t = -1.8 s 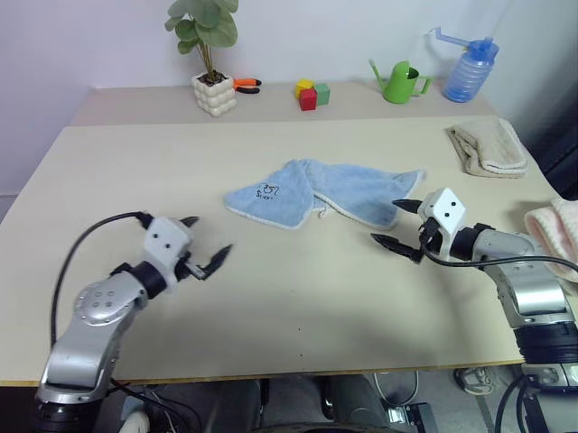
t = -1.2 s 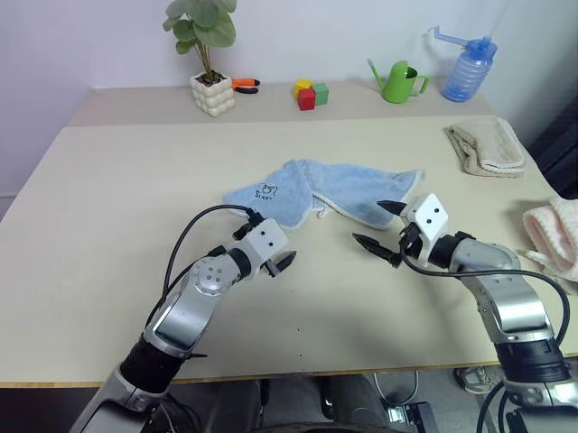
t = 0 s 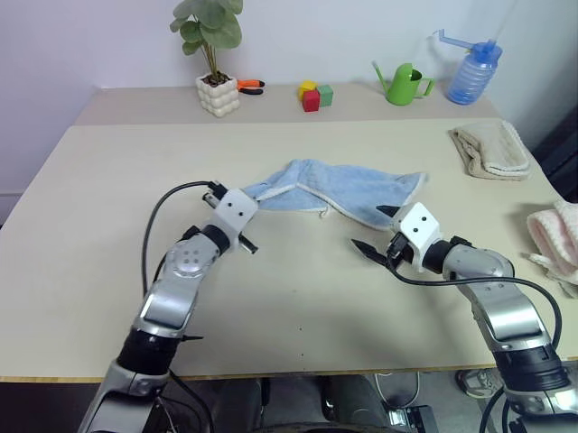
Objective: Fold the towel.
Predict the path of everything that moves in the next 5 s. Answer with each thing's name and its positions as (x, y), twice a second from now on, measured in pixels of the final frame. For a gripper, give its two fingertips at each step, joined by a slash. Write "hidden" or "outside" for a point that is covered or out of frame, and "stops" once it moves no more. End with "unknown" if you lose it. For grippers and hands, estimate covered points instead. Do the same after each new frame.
light blue towel: (334, 191) (333, 190) (330, 190) (316, 88) (275, 160) (289, 231) (289, 221) (289, 217) stops
left gripper: (247, 202)/(250, 204) (239, 200)/(242, 203) (224, 200)/(227, 203) (163, 27)/(166, 31) (142, 152)/(145, 157) (154, 254)/(158, 259) (172, 216)/(176, 219) (175, 201)/(182, 206) (150, 194)/(172, 200) (171, 191)/(200, 201) (281, 205)/(301, 233)
right gripper: (376, 207)/(350, 239) (378, 195)/(359, 222) (397, 216)/(394, 219) (458, 36)/(455, 41) (400, 163)/(398, 168) (414, 251)/(410, 260) (398, 211)/(395, 219) (390, 191)/(384, 200) (410, 173)/(393, 193) (420, 185)/(401, 205) (377, 243)/(378, 250)

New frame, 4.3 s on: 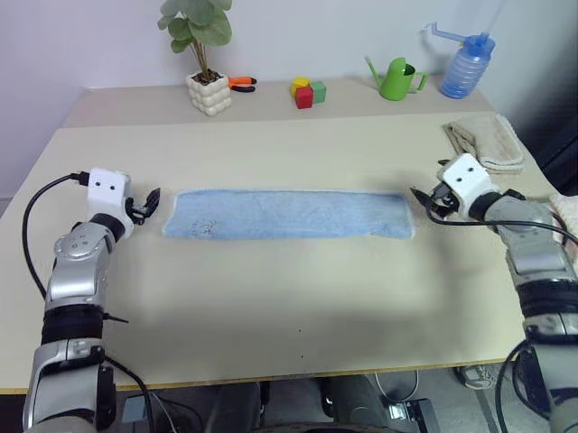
light blue towel: (290, 215) (290, 215) (290, 215) (311, 216) (316, 219) (309, 221) (309, 221) (309, 221) (309, 221) (309, 221) (288, 217)
left gripper: (126, 185)/(160, 188) (237, 199)/(260, 220) (281, 206)/(301, 233) (280, 209)/(300, 236) (283, 210)/(304, 237) (285, 212)/(306, 238) (269, 222)/(292, 245) (243, 231)/(267, 250) (226, 246)/(259, 257) (234, 238)/(254, 238) (221, 217)/(224, 209)
right gripper: (438, 161)/(410, 188) (394, 219)/(387, 232) (385, 226)/(389, 236) (420, 220)/(423, 229) (385, 226)/(385, 232) (343, 226)/(338, 236) (349, 211)/(342, 222) (350, 201)/(349, 205) (345, 180)/(331, 201) (328, 190)/(312, 224) (318, 209)/(302, 248)

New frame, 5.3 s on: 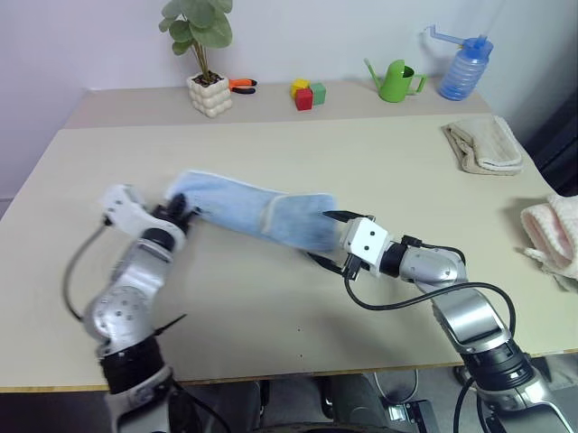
light blue towel: (256, 212) (237, 205) (252, 212) (251, 213) (249, 214) (246, 215) (243, 215) (238, 214) (376, 195) (466, 194) (476, 202)
left gripper: (182, 201)/(182, 193) (211, 180)/(215, 176) (261, 219)/(269, 219) (194, 178)/(208, 180) (198, 191)/(212, 194) (201, 205)/(215, 209) (206, 217)/(220, 223) (210, 220)/(225, 226) (231, 212)/(245, 218) (234, 205)/(247, 212) (218, 200)/(231, 206)
right gripper: (322, 213)/(305, 252) (326, 204)/(309, 242) (328, 205)/(310, 238) (322, 190)/(313, 203) (306, 200)/(304, 212) (290, 210)/(294, 222) (272, 215)/(279, 224) (256, 216)/(263, 224) (393, 196)/(392, 203) (459, 188)/(448, 200) (429, 183)/(408, 200)

